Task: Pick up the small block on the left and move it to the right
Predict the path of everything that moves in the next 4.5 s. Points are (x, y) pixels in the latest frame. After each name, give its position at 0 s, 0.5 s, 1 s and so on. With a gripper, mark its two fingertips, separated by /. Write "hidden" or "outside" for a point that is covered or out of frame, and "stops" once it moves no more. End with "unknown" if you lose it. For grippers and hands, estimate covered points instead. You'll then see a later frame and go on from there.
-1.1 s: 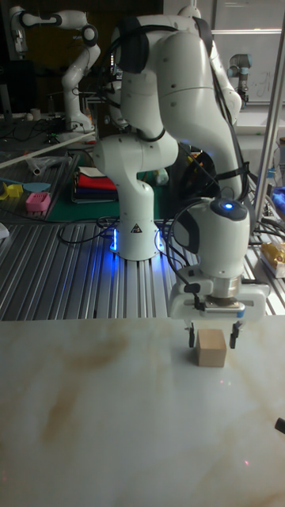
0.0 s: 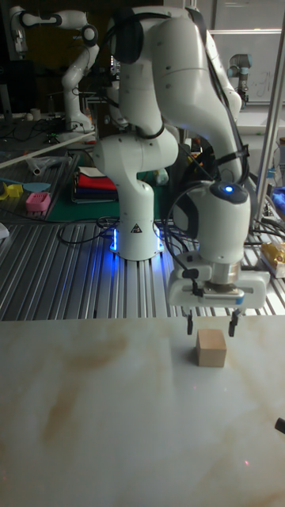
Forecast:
robot gripper: (190, 334)/(231, 335) (192, 329)/(225, 330) (194, 324)/(220, 325) (196, 319)/(214, 320) (197, 314)/(208, 315) (197, 310)/(201, 310) (187, 307)/(191, 307) (176, 304)/(181, 305) (169, 304)/(174, 304) (164, 305)/(168, 305)

